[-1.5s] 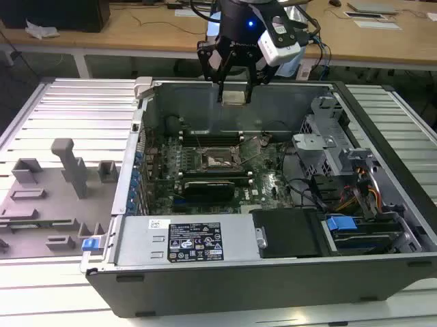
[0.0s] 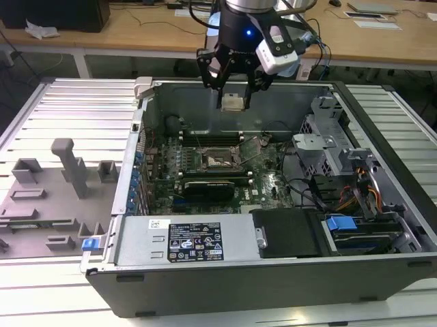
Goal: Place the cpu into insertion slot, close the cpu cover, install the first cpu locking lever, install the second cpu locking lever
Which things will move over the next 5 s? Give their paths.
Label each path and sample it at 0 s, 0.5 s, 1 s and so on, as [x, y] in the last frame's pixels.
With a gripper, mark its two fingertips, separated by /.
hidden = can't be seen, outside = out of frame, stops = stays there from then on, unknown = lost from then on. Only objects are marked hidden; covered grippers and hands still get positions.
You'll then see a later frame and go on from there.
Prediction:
square silver CPU: [233, 103] [231, 108] [229, 113] [226, 118] [225, 121] [226, 122] [227, 123] [227, 124] stops
gripper: [244, 108]/[221, 107] [242, 114]/[219, 113] [240, 118]/[218, 117] [237, 121]/[215, 121] [237, 124]/[215, 123] [238, 126]/[216, 123] [238, 128]/[217, 122] [238, 129]/[218, 122] [238, 131]/[219, 123] [238, 133]/[221, 123] [238, 135]/[222, 124]

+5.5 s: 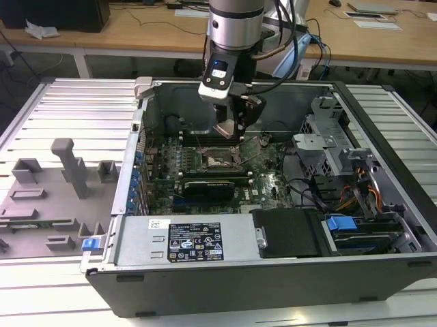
square silver CPU: [227, 129] [227, 130] [228, 131] [228, 132] [228, 133] [228, 134] [227, 136] [226, 138] [225, 140] [224, 144] [224, 145]
gripper: [237, 136]/[223, 124] [237, 138]/[224, 125] [236, 139]/[226, 126] [235, 141]/[227, 127] [234, 142]/[228, 128] [233, 144]/[229, 130] [231, 145]/[228, 131] [228, 148]/[226, 133] [228, 150]/[225, 135] [228, 153]/[225, 139] [227, 155]/[224, 141]

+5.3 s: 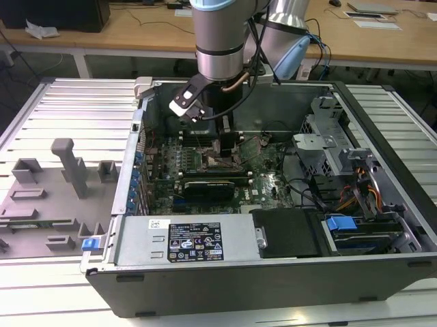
square silver CPU: [223, 146] [221, 148] [220, 150] [220, 152] [219, 153] [219, 154] stops
gripper: [226, 155]/[223, 141] [224, 156]/[221, 142] [222, 159]/[219, 145] [221, 161]/[219, 147] [221, 162]/[219, 148] [221, 164]/[219, 150] stops

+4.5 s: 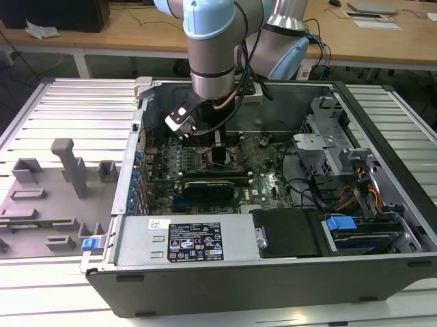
gripper: [220, 165]/[218, 152] [220, 166]/[218, 150] [220, 166]/[218, 150] [220, 163]/[219, 147] [220, 163]/[219, 147] [220, 160]/[219, 151] [220, 156]/[219, 156] [217, 155]/[217, 155] [221, 156]/[221, 155] stops

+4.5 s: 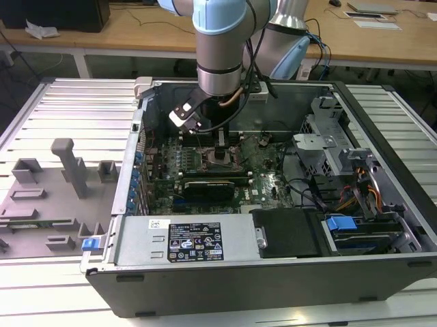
gripper: [221, 157]/[220, 157] [220, 157]/[220, 157] [220, 157]/[220, 157] [221, 154]/[221, 154] [221, 147]/[221, 147] [222, 139]/[222, 139] [222, 137]/[222, 137] [222, 137]/[222, 137] [222, 137]/[222, 137] [225, 137]/[225, 137] [238, 138]/[238, 138]

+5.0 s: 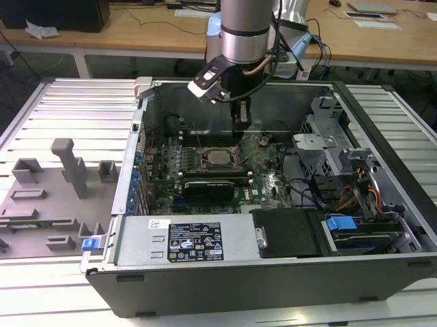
metal CPU socket cover: [249, 150] [249, 150] [249, 150] [249, 150] [249, 150] [248, 149] [246, 148] [244, 147] [242, 146] [240, 146] [238, 146]
gripper: [238, 138]/[238, 138] [249, 138]/[249, 138] [264, 139]/[264, 139] [267, 140]/[267, 140] [267, 143]/[267, 143] [266, 143]/[266, 143] [259, 143]/[259, 143] [259, 143]/[259, 143] [256, 142]/[256, 142] [252, 142]/[252, 142] [248, 142]/[248, 142]

